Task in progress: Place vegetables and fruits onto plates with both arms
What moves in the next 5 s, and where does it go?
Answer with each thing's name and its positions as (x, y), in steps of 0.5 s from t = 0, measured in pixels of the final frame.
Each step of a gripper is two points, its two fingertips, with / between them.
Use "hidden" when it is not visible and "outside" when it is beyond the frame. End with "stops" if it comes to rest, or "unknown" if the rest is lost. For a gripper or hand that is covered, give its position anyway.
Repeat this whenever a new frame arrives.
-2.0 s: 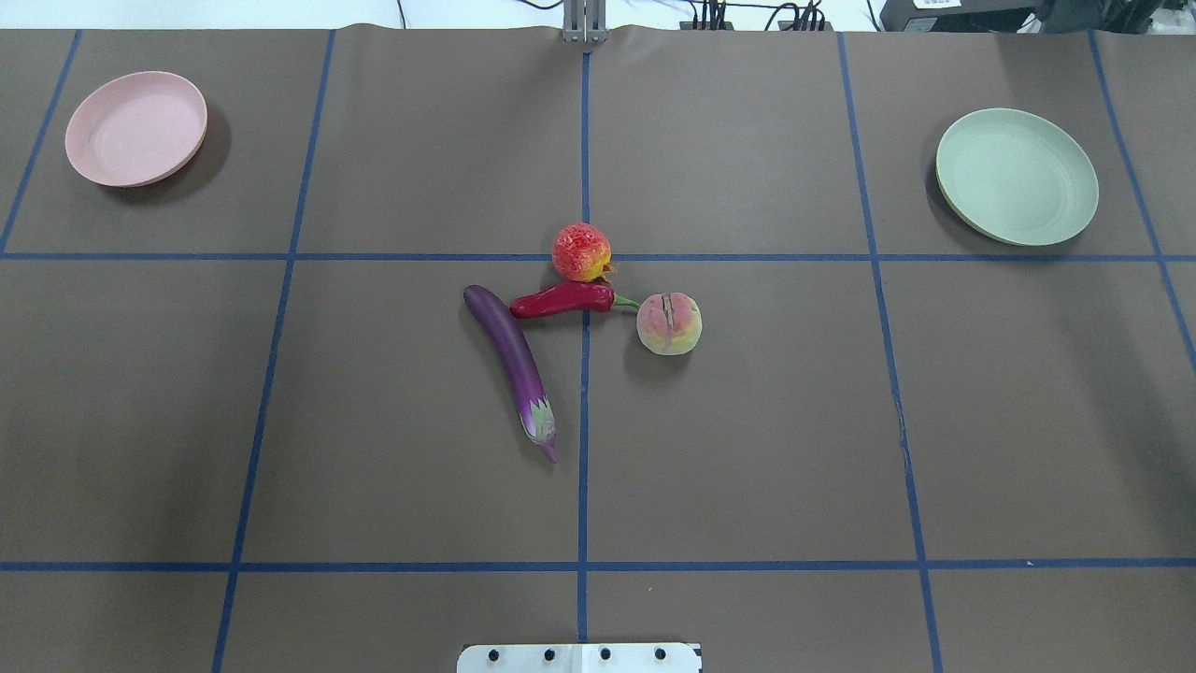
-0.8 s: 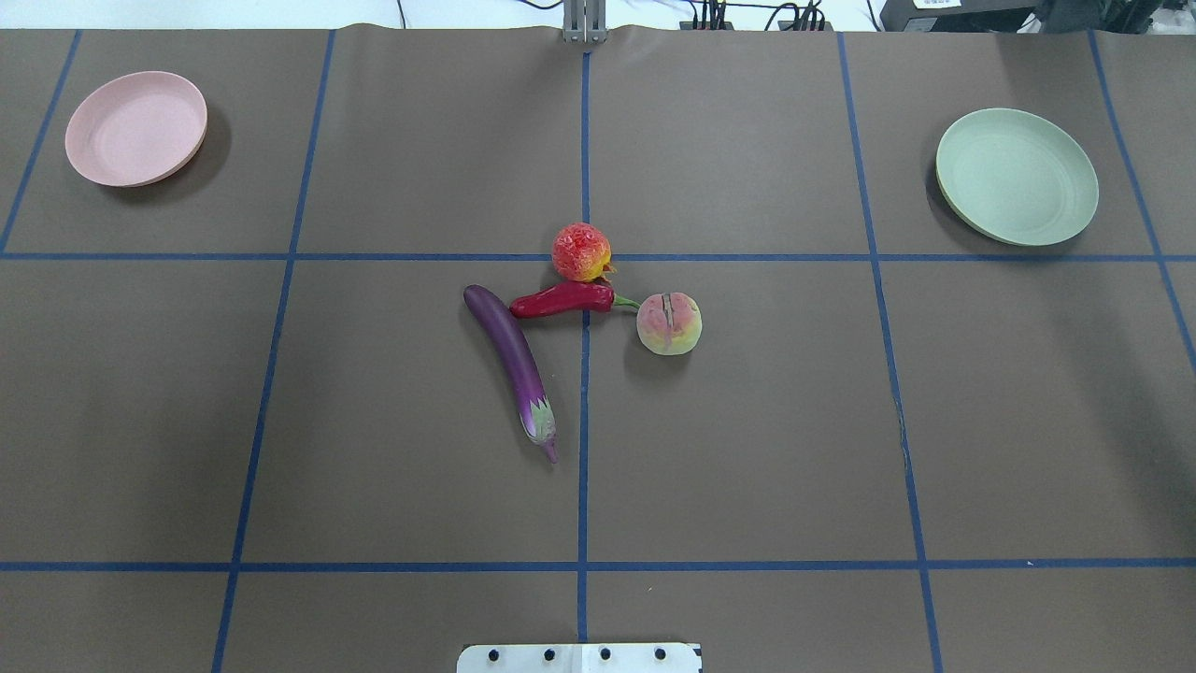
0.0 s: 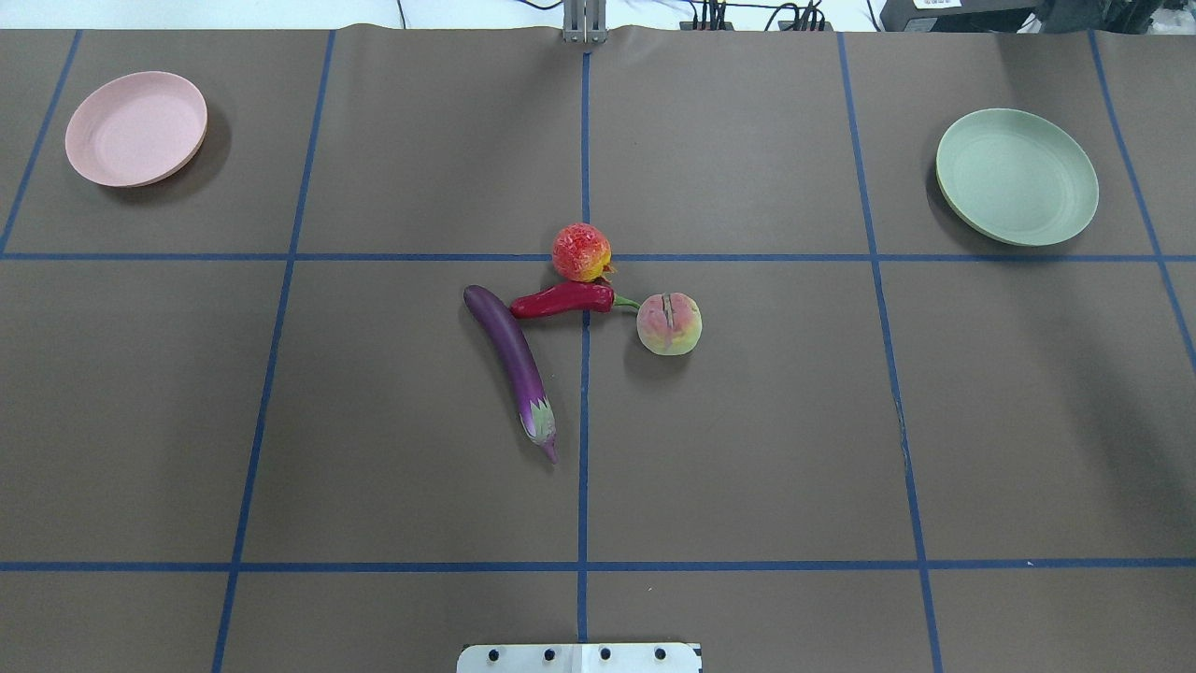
purple eggplant: (516, 366) (516, 366) (516, 366) (516, 366) (516, 366) (516, 366) (510, 355) (501, 335) (492, 316) (388, 222) (273, 143)
robot's left gripper: outside (47, 112)/(131, 117) (255, 194)/(339, 185) (382, 278)/(460, 263) (457, 333)/(528, 317) (489, 350)/(556, 335) (499, 356)/(550, 345) (515, 348)/(541, 342) (474, 301)/(502, 294) (373, 205)/(402, 201) (254, 112)/(284, 112)
robot's right gripper: outside (1187, 216)/outside (1161, 206)/outside (1133, 178)/outside (1047, 130)/(1116, 135) (949, 102)/(1022, 116) (882, 115)/(957, 133) (821, 162)/(896, 176) (733, 219)/(809, 225) (659, 249)/(732, 251) (624, 277)/(693, 279)

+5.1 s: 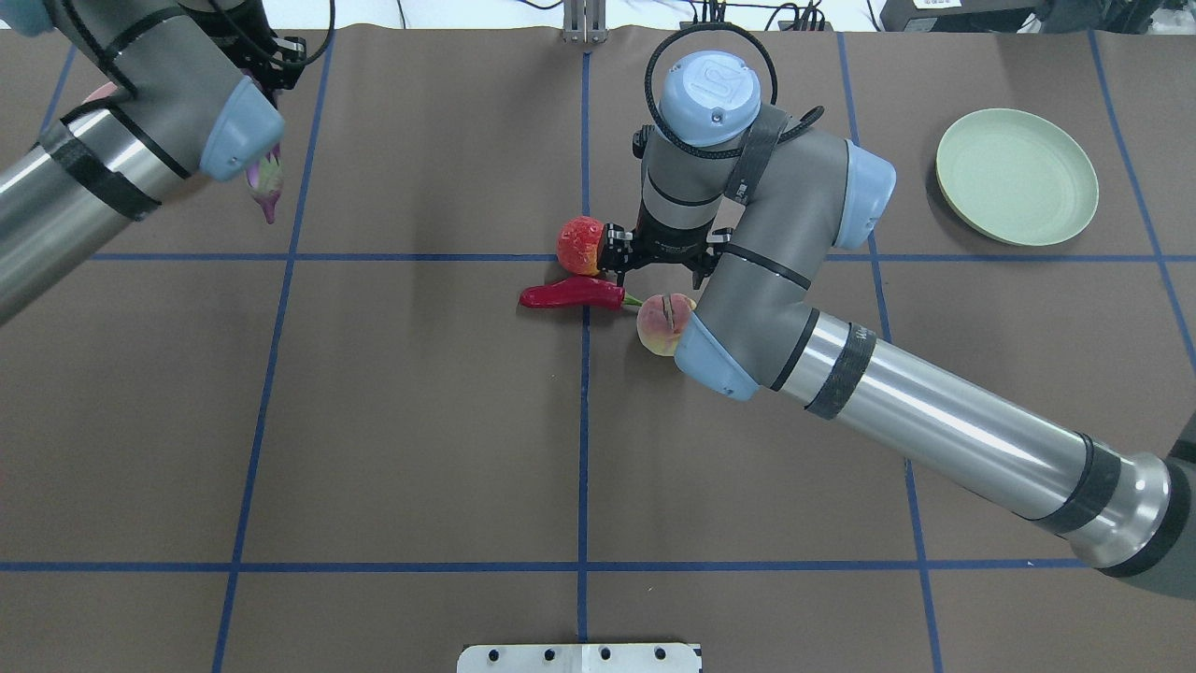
purple eggplant: (262, 135) (227, 125) (193, 116) (186, 114) (181, 112) hidden hidden hidden hidden (146, 127) (146, 127)
pink-green peach: (669, 323) (669, 323) (669, 323) (671, 327) (682, 313) (711, 260) (741, 206) (786, 156) (876, 115) (965, 75) (1023, 75)
robot's left gripper: (246, 106)/(276, 107) (197, 76)/(225, 79) (184, 82)/(212, 85) (175, 78)/(203, 81) (152, 78)/(180, 82) (127, 99)/(154, 106) (130, 113)/(157, 121) (123, 81)/(195, 104) (218, 81)/(287, 86) (342, 128)/(408, 109) (408, 193)/(464, 158)
robot's right gripper: (623, 280)/(692, 282) (623, 294)/(693, 296) (635, 305)/(704, 304) (641, 323)/(708, 320) (641, 325)/(702, 323) (646, 280)/(712, 285) (671, 221)/(740, 231) (752, 146)/(822, 156) (856, 92)/(929, 91) (939, 60)/(1011, 52) (989, 69)/(1057, 58)

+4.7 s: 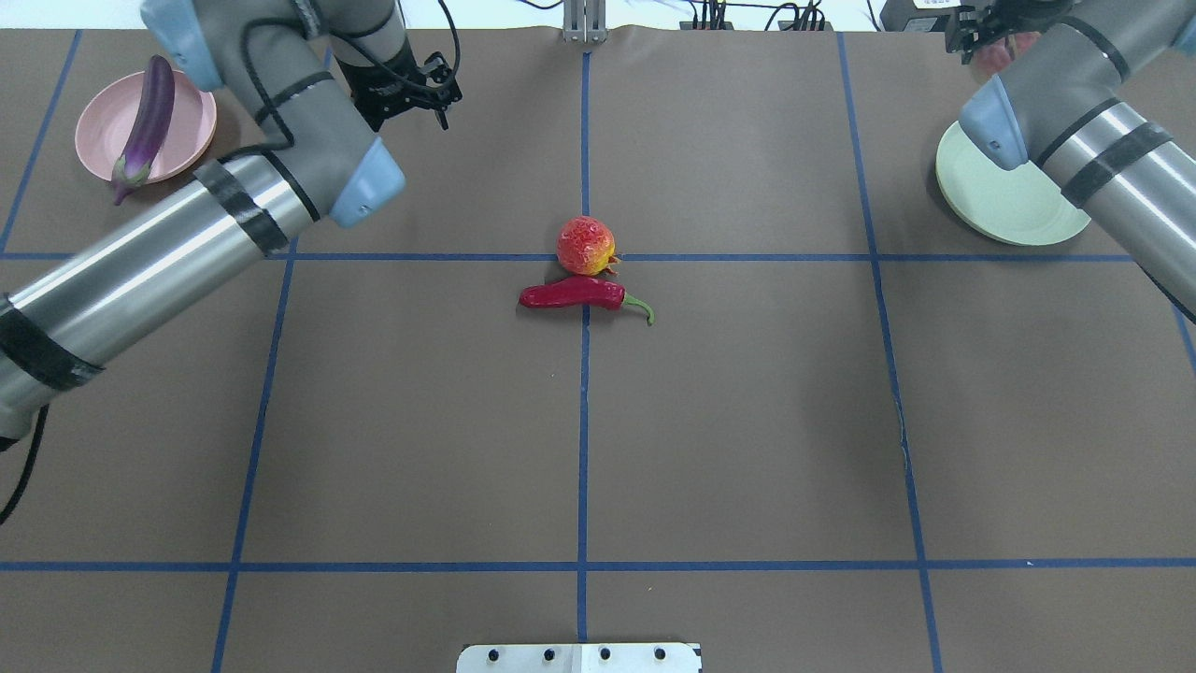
pink-green peach: (1004, 58) (1037, 88) (1061, 107) (1072, 121) (1065, 136) (1031, 131) (1034, 132) stops
red chili pepper: (581, 295) (581, 295) (581, 295) (581, 295) (581, 295) (581, 295) (583, 295) (585, 296) (585, 297) (577, 278) (528, 231)
robot's left gripper: (376, 153)/(439, 127) (426, 223)/(473, 181) (463, 264)/(499, 214) (496, 297)/(527, 243) (500, 305)/(530, 251) (509, 310)/(538, 255) (522, 328)/(550, 274) (528, 332)/(552, 284) (535, 316)/(546, 292) (526, 277)/(534, 260) (476, 230)/(485, 213)
robot's right gripper: (966, 59)/(1035, 49) (1001, 84)/(1067, 73) (1028, 111)/(1093, 97) (1039, 119)/(1103, 103) (1031, 136)/(1096, 122) (1026, 136)/(1094, 125) (1026, 113)/(1095, 106) (1033, 98)/(1103, 93) (1042, 90)/(1113, 87) (1043, 84)/(1114, 83) (964, 86)/(1036, 94)

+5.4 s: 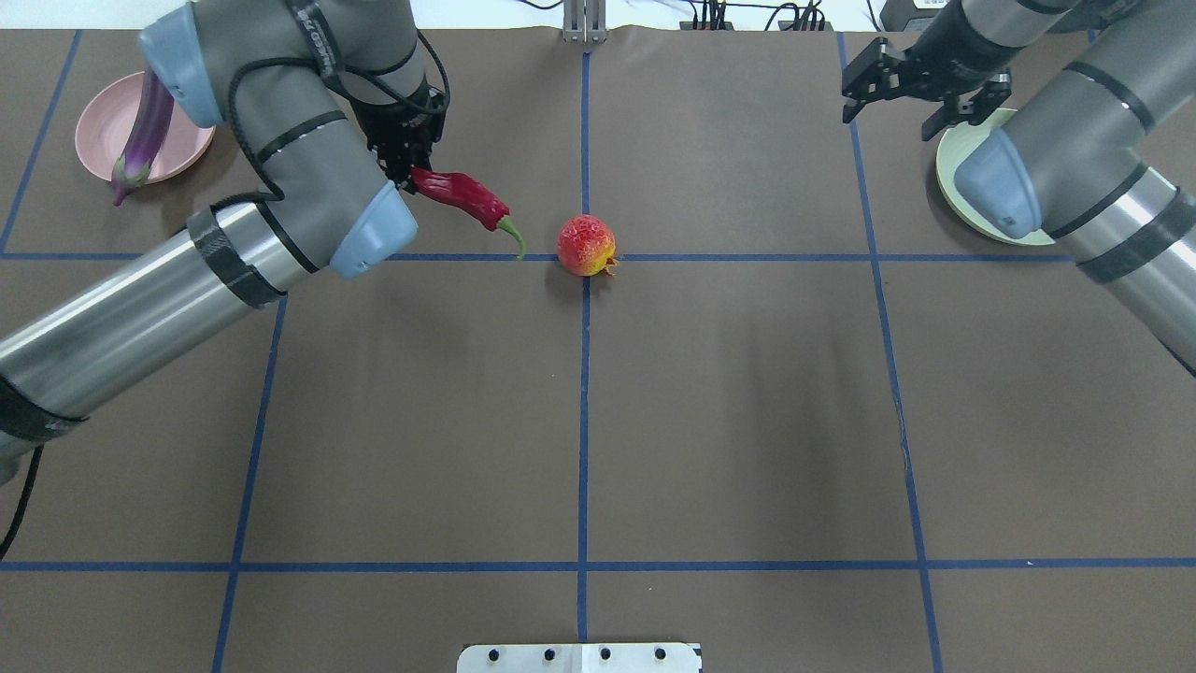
red chili pepper: (463, 198) (346, 157) (243, 127) (187, 124) (172, 126) (167, 120) (163, 106) (139, 84) (117, 79) (108, 97) (107, 111)
robot's left gripper: (411, 189)/(424, 174) (301, 130)/(318, 118) (192, 89)/(212, 81) (151, 86)/(172, 81) (143, 92)/(164, 88) (145, 82)/(166, 79) (146, 67)/(166, 66) (111, 36)/(133, 38) (107, 21)/(129, 25) (113, 33)/(134, 39) (97, 41)/(119, 48)
robot's right gripper: (846, 119)/(919, 135) (707, 147)/(779, 164) (610, 173)/(681, 189) (575, 198)/(643, 213) (561, 214)/(629, 227) (556, 213)/(624, 227) (553, 212)/(621, 227) (549, 215)/(617, 229) (546, 221)/(614, 235) stops

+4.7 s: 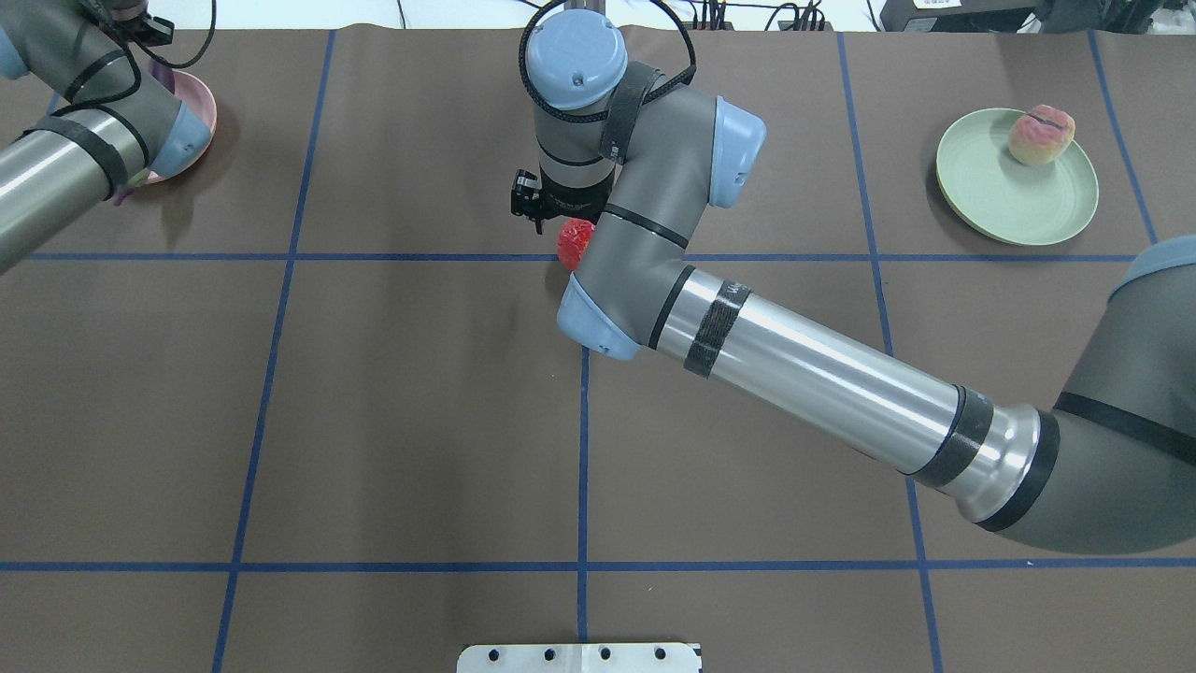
red pomegranate: (587, 245) (587, 245) (587, 245) (587, 245) (587, 245) (587, 245) (580, 219) (612, 158) (745, 97) (915, 73) (996, 120)
robot's left gripper: (103, 34)/(125, 41) (95, 50)/(117, 57) (90, 57)/(117, 66) (69, 47)/(139, 71) (67, 45)/(142, 71) (68, 44)/(143, 70) (79, 29)/(155, 54) (93, 44)/(169, 65) (63, 61)/(144, 81) (22, 59)/(106, 78) (12, 63)/(97, 81)
robot's right gripper: (545, 228)/(612, 241) (546, 229)/(613, 243) (554, 241)/(620, 252) (558, 242)/(624, 250) (558, 240)/(622, 246) (559, 240)/(619, 246) (550, 216)/(605, 223) (582, 150)/(642, 159) (715, 93)/(776, 93) (885, 73)/(945, 61) (971, 125)/(1026, 112)

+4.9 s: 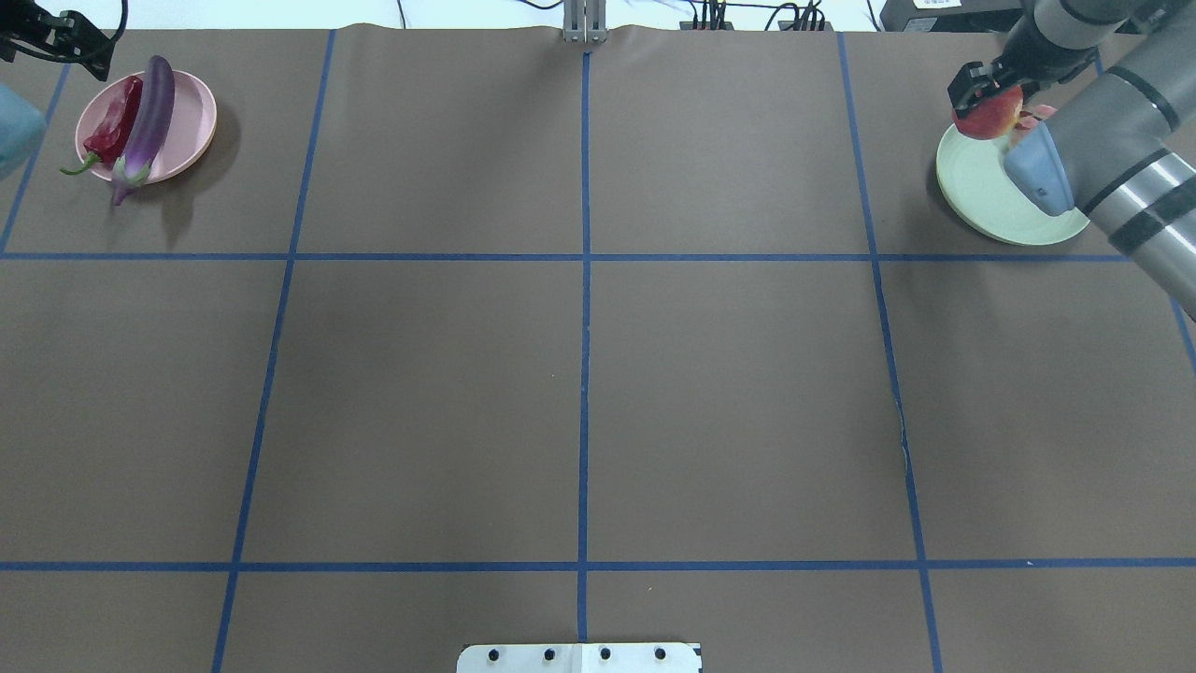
red pomegranate: (989, 108) (1020, 158) (1024, 186) (1024, 203) stops
robot's left gripper: (17, 59)/(102, 78) outside/(61, 89) outside outside outside outside outside outside outside outside outside
robot's right gripper: (958, 113)/(1014, 99) (993, 164)/(1047, 153) (998, 190)/(1050, 181) (991, 191)/(1051, 182) (1061, 174)/(1122, 171) outside outside outside outside outside outside

